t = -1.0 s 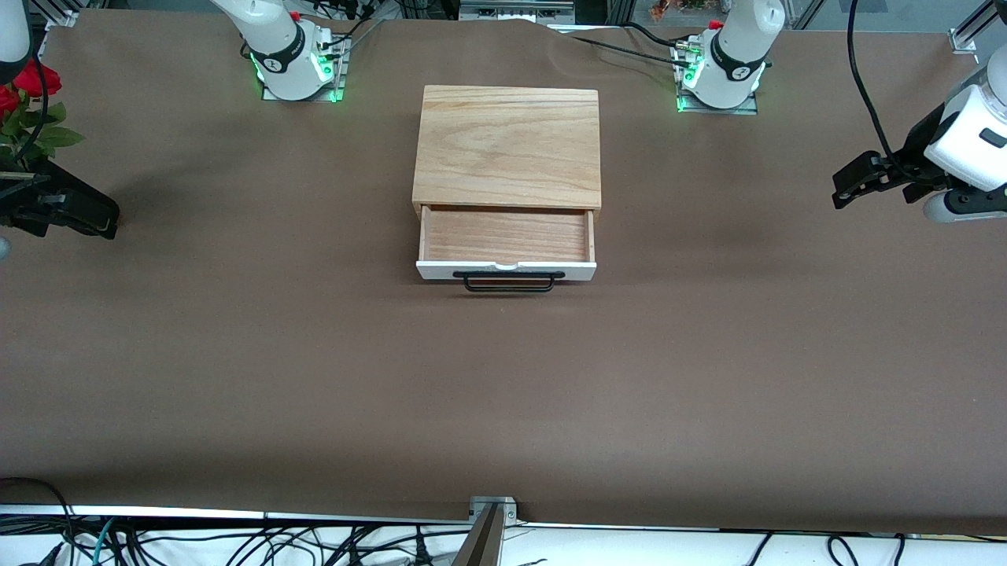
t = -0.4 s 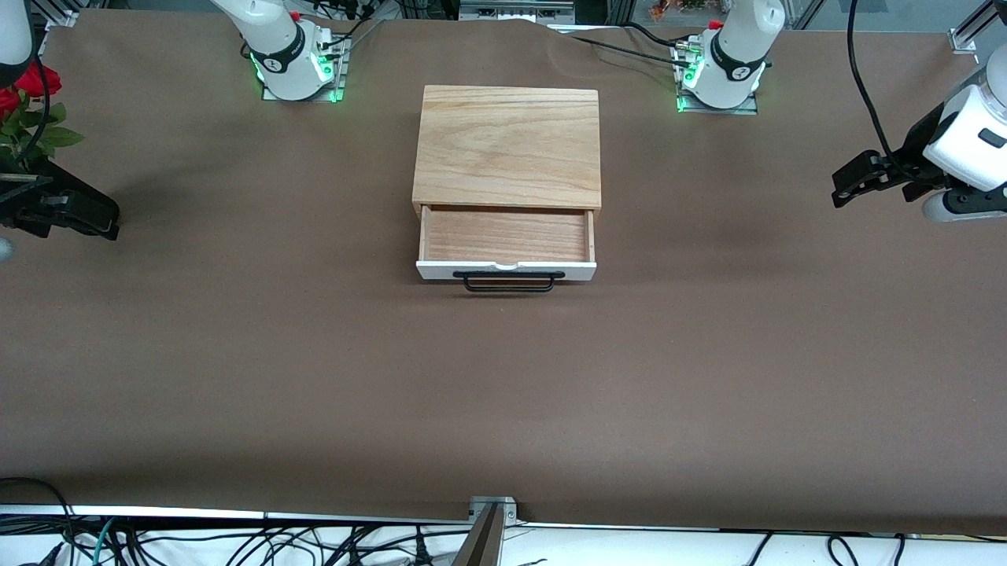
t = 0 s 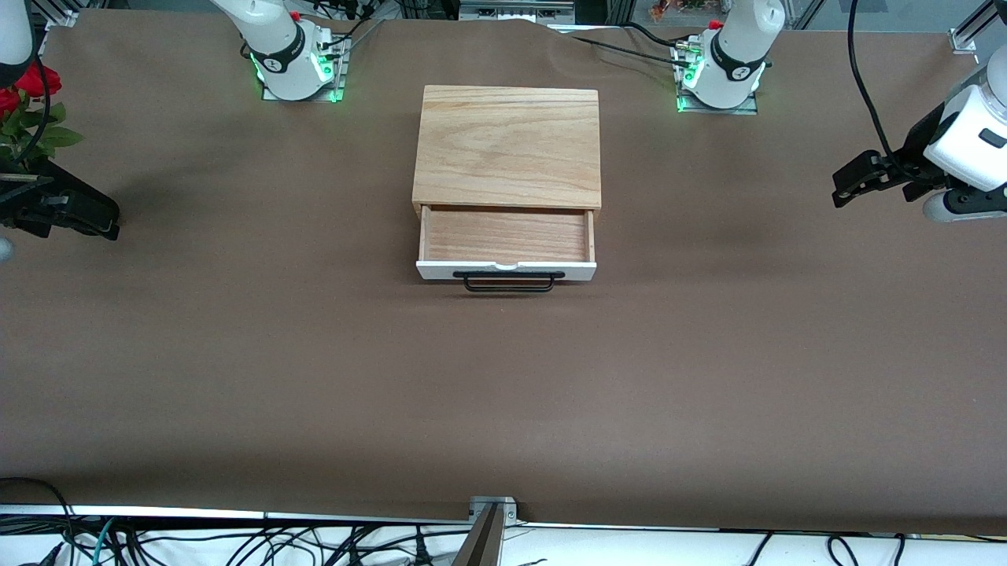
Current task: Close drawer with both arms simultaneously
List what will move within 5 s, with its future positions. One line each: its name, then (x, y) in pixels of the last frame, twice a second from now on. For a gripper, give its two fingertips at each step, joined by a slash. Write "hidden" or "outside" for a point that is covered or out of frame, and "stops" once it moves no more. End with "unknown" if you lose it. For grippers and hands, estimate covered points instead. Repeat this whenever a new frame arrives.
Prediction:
robot's left gripper: (836, 201)/(901, 195) (844, 207)/(906, 200) (848, 216)/(906, 208) (828, 210)/(890, 206) (828, 210)/(891, 206) (779, 222)/(838, 222) (728, 249)/(780, 252) (605, 282)/(648, 285) (559, 279)/(601, 283) (540, 280)/(579, 281) (535, 262)/(574, 265)
robot's right gripper: (51, 234)/(114, 236) (51, 234)/(114, 236) (51, 234)/(114, 236) (51, 234)/(114, 236) (117, 250)/(175, 247) (268, 300)/(317, 289) (373, 326)/(419, 316) (425, 323)/(468, 313) (430, 294)/(473, 284) (427, 280)/(469, 270) (429, 268)/(471, 257)

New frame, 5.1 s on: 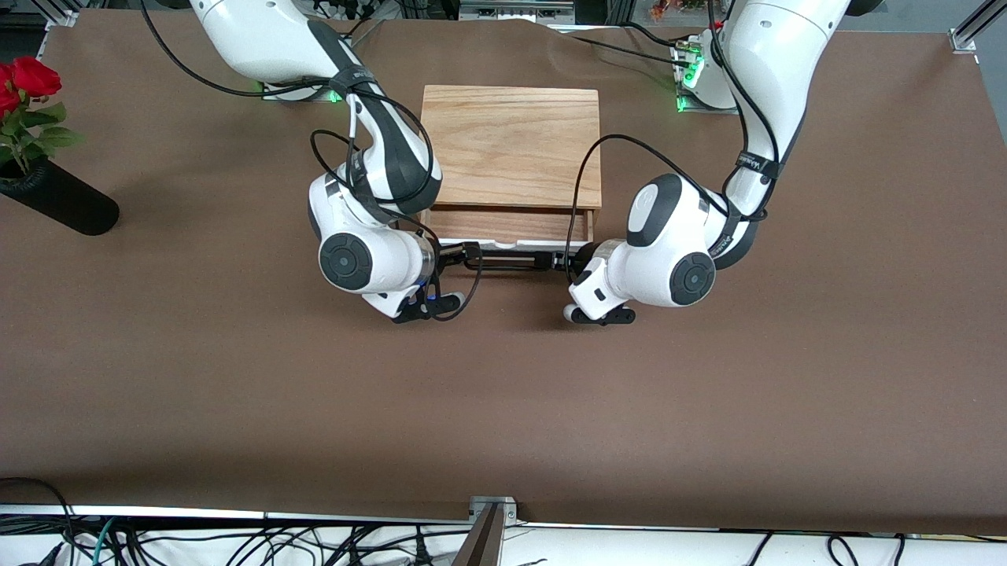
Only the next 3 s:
wooden drawer with white front: (508, 217) (508, 202) (510, 189) stops
robot's left gripper: (536, 256)/(576, 259) (541, 236)/(581, 242) (546, 214)/(586, 221) (553, 213)/(592, 220) (607, 236)/(648, 243) (717, 247)/(771, 255) (824, 222)/(887, 230)
robot's right gripper: (431, 264)/(473, 253) (431, 248)/(473, 237) (423, 228)/(464, 216) (416, 221)/(458, 209) (390, 274)/(435, 260) (306, 319)/(358, 309) (168, 312)/(224, 312)

